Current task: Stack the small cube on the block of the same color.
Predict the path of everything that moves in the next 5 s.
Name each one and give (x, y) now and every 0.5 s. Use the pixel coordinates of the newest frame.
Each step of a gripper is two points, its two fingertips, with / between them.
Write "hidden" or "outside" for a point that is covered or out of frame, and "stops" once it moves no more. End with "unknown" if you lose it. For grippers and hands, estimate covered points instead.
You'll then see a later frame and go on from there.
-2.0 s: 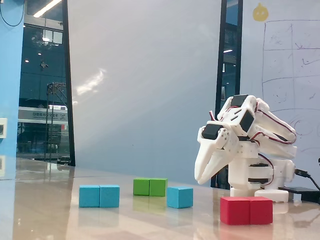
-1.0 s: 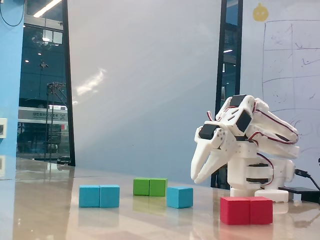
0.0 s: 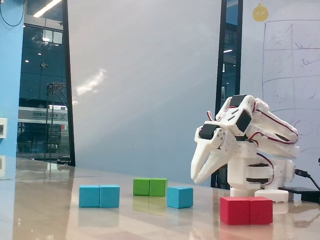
gripper: (195, 182)/(195, 182) (194, 166)/(194, 165) (176, 150)/(175, 150) (187, 171)/(186, 171) (189, 172)/(159, 167) (194, 184)/(163, 183) (192, 196)/(160, 197) (185, 199)/(152, 199) (192, 205)/(170, 207) (187, 206)/(171, 206) (183, 206)/(168, 206)

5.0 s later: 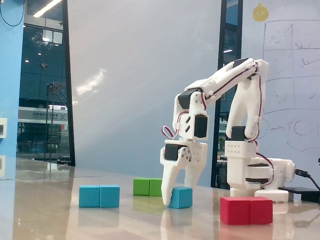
small blue cube: (179, 197) (179, 197) (170, 180) (156, 182) (137, 203) (137, 203) (138, 203) (141, 203) (141, 202) (139, 197) (126, 172)
gripper: (183, 206)/(168, 206) (183, 206)/(171, 206) (178, 202)/(165, 201) (160, 172)/(143, 168) (150, 171)/(132, 167) (154, 183)/(136, 180) (149, 196)/(131, 195) (149, 209)/(130, 209) (148, 213)/(134, 213) (146, 208)/(132, 208) (140, 188)/(126, 185)

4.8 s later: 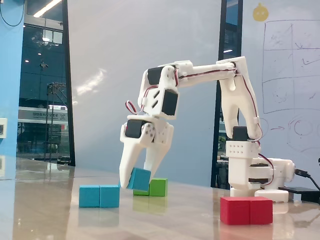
small blue cube: (135, 179) (113, 161) (105, 157) (105, 164) (107, 168) (109, 170) (112, 174) (114, 176) (111, 175) (111, 175) (108, 176)
gripper: (141, 191)/(127, 188) (114, 170)/(99, 165) (106, 167)/(91, 162) (108, 176)/(93, 172) (109, 177)/(93, 172) (113, 182)/(98, 178) (117, 187)/(102, 184) (117, 187)/(102, 184) (115, 186)/(100, 183) (115, 186)/(100, 183) (115, 186)/(90, 181)

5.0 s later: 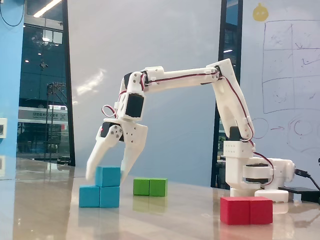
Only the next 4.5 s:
gripper: (115, 186)/(90, 181) (114, 182)/(72, 174) (110, 178)/(72, 169) (113, 169)/(86, 161) (144, 148)/(143, 148) (186, 163)/(186, 163) (192, 182)/(192, 182) stops

